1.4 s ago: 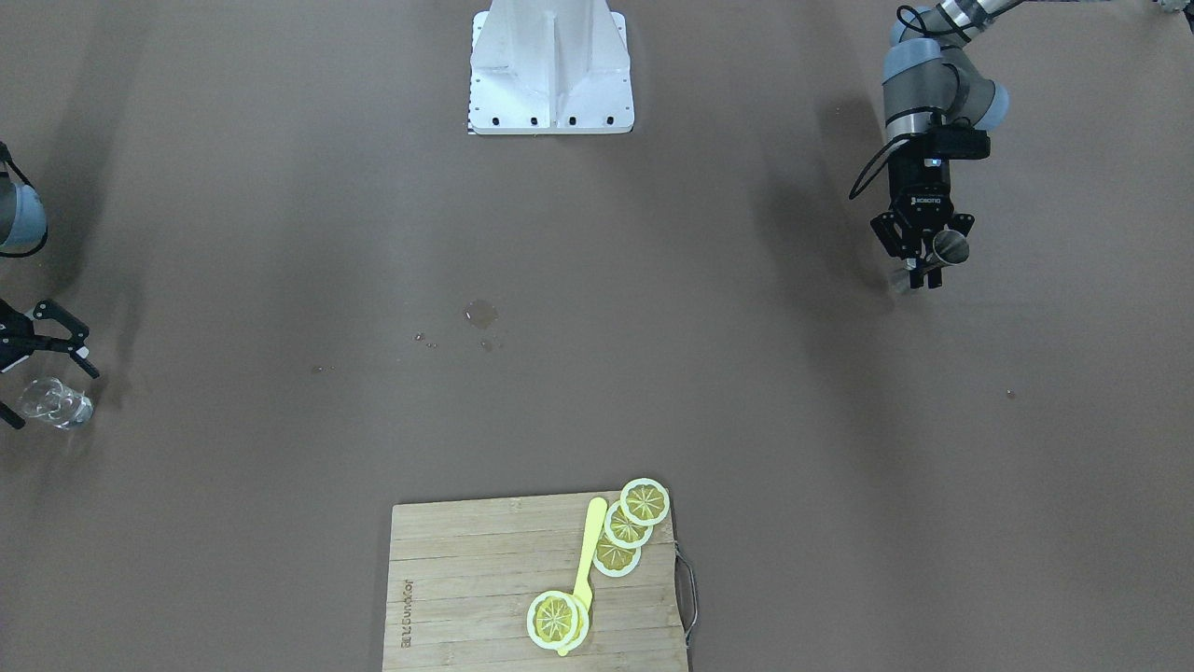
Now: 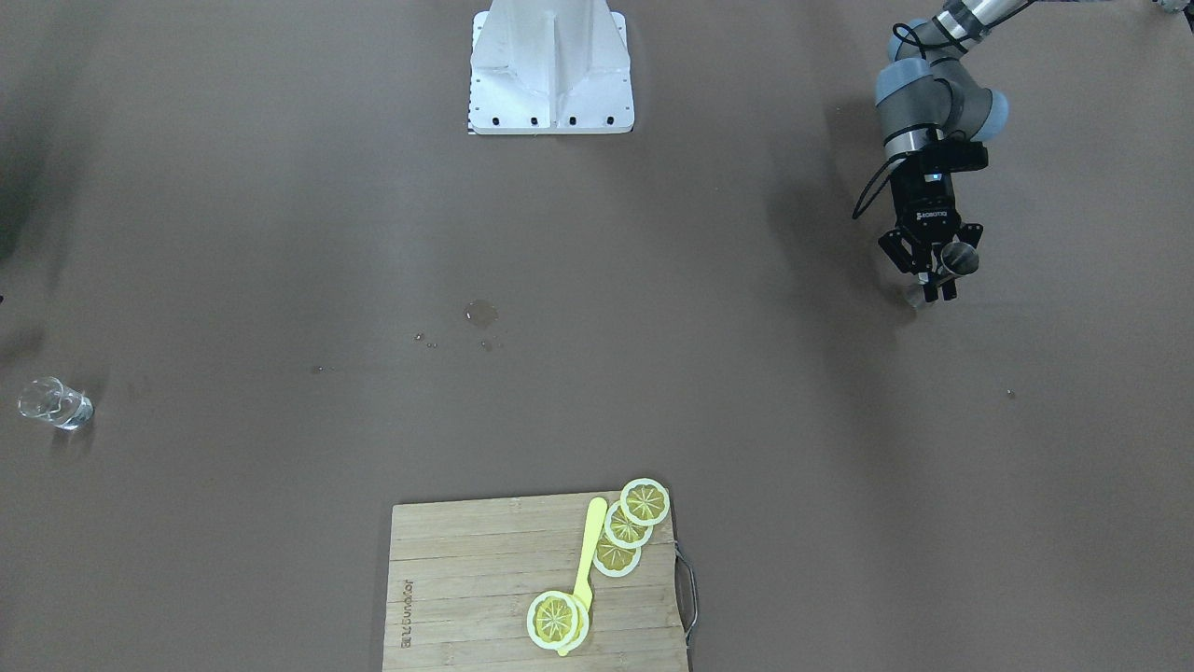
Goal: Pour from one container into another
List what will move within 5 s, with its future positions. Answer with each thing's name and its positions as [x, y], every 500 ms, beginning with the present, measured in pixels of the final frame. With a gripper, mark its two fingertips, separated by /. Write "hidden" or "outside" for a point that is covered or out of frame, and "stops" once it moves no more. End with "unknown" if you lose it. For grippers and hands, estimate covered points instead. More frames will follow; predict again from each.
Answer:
robot's left gripper: [949, 301]/[934, 302] [937, 304]/[923, 305] [930, 305]/[916, 306] [931, 306]/[917, 306] [932, 307]/[918, 307] [940, 304]/[907, 307] [951, 297]/[893, 301] [952, 293]/[890, 296] [968, 278]/[905, 281] [991, 251]/[923, 252] [992, 229]/[919, 225]

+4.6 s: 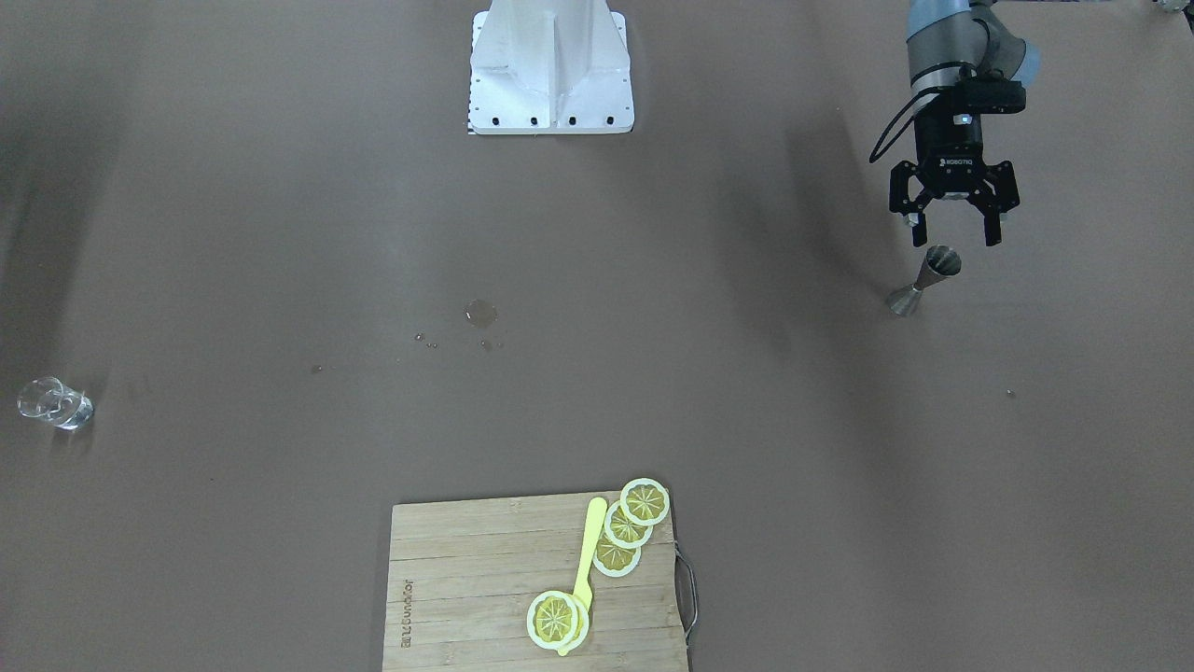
robot's left gripper: [992, 247]/[923, 248] [992, 228]/[918, 224] [978, 234]/[900, 219] [955, 262]/[878, 237] [949, 295]/[874, 266] [982, 321]/[902, 290] [1046, 322]/[964, 291] [1105, 321]/[1026, 291] [1189, 298]/[1111, 276] outside/[1163, 244] outside

